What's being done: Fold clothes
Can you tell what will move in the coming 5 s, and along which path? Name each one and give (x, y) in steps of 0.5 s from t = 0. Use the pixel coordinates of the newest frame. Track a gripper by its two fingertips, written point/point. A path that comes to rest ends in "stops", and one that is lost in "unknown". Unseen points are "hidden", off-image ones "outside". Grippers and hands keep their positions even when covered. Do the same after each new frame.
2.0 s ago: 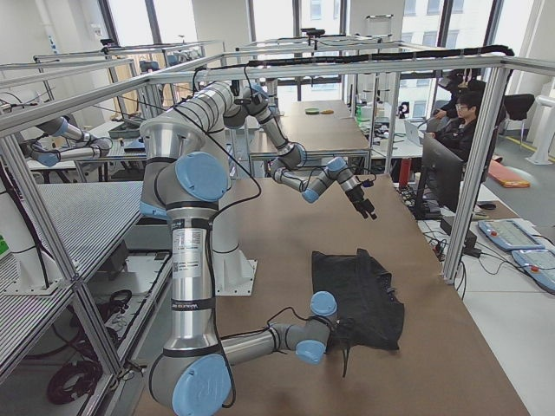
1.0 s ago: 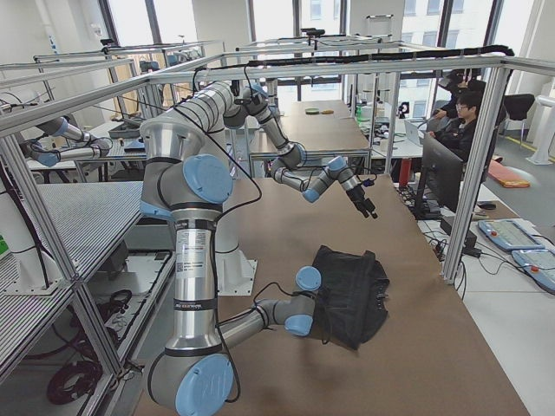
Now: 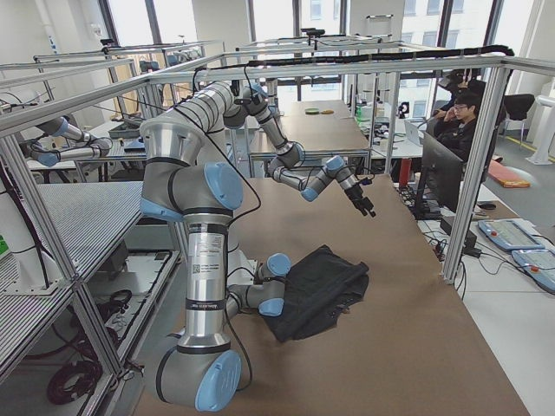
left gripper: (263, 287)/(259, 284) (279, 292)/(272, 288) (288, 296)/(281, 293) (294, 300)/(287, 297) (300, 304)/(293, 301) stops
right gripper: (364, 215)/(374, 216) (349, 216)/(358, 218) (340, 224)/(347, 226) (332, 232)/(338, 235) (325, 241)/(330, 244) (322, 242)/(327, 246) (319, 242)/(323, 247) (318, 244)/(321, 247) (319, 246)/(321, 248) (320, 246)/(322, 247) (330, 242)/(332, 243)

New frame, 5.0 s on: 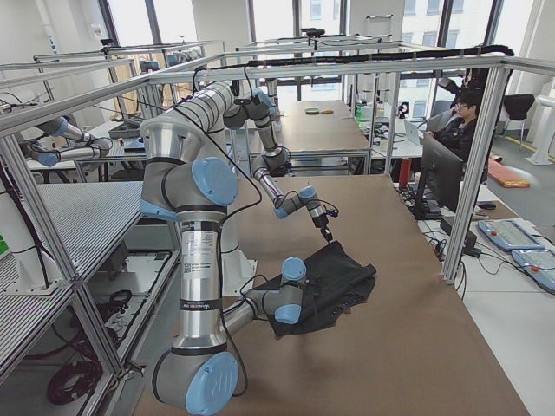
black shirt: (317, 289) (326, 289) (335, 288) (343, 288) stops
left gripper: (300, 305)/(293, 302) (300, 305)/(293, 302) (301, 306)/(294, 302) (301, 306)/(294, 302) (299, 301)/(292, 298) (296, 297)/(289, 295) (291, 297)/(285, 297) (287, 297)/(281, 298) stops
right gripper: (330, 242)/(332, 243) (349, 245)/(351, 247) (367, 248)/(370, 250) (386, 251)/(389, 254) (390, 249)/(394, 252) (392, 247)/(396, 250) (391, 246)/(394, 249) stops

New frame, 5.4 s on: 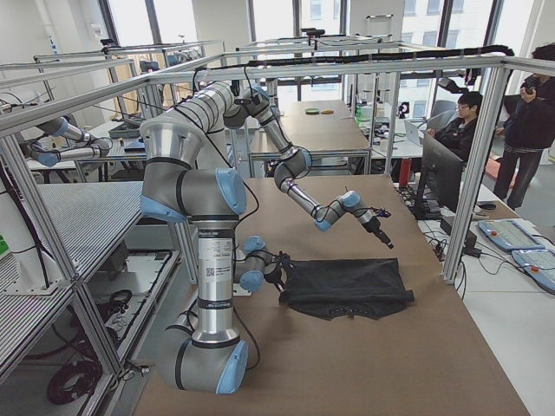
black shirt: (344, 288) (342, 289) (340, 291) (338, 293) stops
left gripper: (285, 295)/(283, 296) (283, 301)/(281, 301) (281, 308)/(279, 307) (279, 314)/(277, 313) (278, 319)/(274, 317) (277, 324)/(272, 321) (290, 319)/(285, 317) (308, 312)/(302, 310) (332, 304)/(326, 303) (363, 297)/(358, 297) (378, 294)/(373, 294)
right gripper: (388, 244)/(392, 248) (389, 244)/(392, 248) (389, 244)/(393, 247) (389, 244)/(393, 247) (390, 242)/(394, 246) (392, 241)/(395, 245) (392, 241)/(396, 244) (393, 241)/(396, 244) (393, 240)/(397, 244) (394, 237)/(397, 241) (394, 235)/(398, 239)

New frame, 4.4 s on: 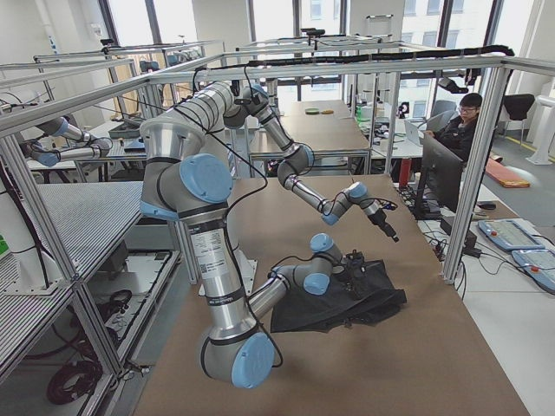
left gripper: (360, 297)/(355, 297) (375, 294)/(370, 295) (391, 292)/(386, 292) (405, 304)/(402, 305) (420, 319)/(417, 320) (431, 325)/(428, 328) (421, 317)/(417, 318) (391, 308)/(386, 308) (376, 314)/(371, 314) (378, 322)/(373, 323) (385, 324)/(380, 325)
right gripper: (394, 237)/(397, 242) (394, 235)/(398, 239) (394, 233)/(399, 237) (395, 233)/(399, 237) (395, 233)/(398, 237) (395, 232)/(399, 236) (397, 229)/(402, 233) stops

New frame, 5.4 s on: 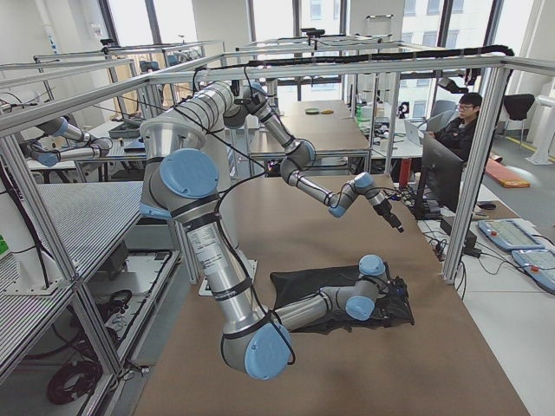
left gripper: (390, 326)/(386, 327) (365, 319)/(359, 318) (344, 317)/(338, 315) (326, 319)/(320, 317) (310, 322)/(304, 320) (295, 326)/(290, 324) (281, 330)/(276, 328) (278, 327)/(274, 325) (278, 323)/(275, 321) (279, 318)/(276, 317) (281, 314)/(279, 313)
right gripper: (398, 228)/(402, 232) (399, 227)/(403, 232) (399, 227)/(403, 231) (398, 227)/(403, 231) (397, 227)/(402, 231) (395, 227)/(401, 231) (394, 227)/(399, 231) (392, 228)/(397, 232) (390, 228)/(395, 232) (381, 230)/(388, 233) (346, 236)/(354, 237)

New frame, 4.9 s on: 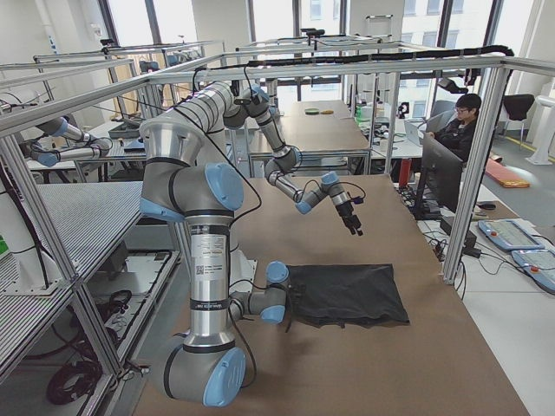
black shirt: (341, 295) (341, 294) (342, 294) (342, 294) (342, 294) (342, 294) (332, 290) (321, 286) (326, 286) (331, 287) (333, 287)
left gripper: (281, 315)/(278, 314) (282, 311)/(279, 310) (283, 307)/(281, 306) (284, 305)/(281, 304) (284, 305)/(281, 304) (284, 305)/(281, 304) (276, 299)/(274, 298) (268, 291)/(266, 290) (284, 287)/(282, 286) (300, 282)/(298, 282) (309, 280)/(306, 280)
right gripper: (353, 234)/(361, 235) (322, 243)/(330, 244) (292, 253)/(300, 254) (280, 259)/(287, 260) (280, 262)/(286, 263) (281, 262)/(284, 262) (276, 249)/(278, 249) (271, 234)/(274, 234) (292, 231)/(295, 231) (312, 228)/(315, 228) (323, 227)/(326, 227)

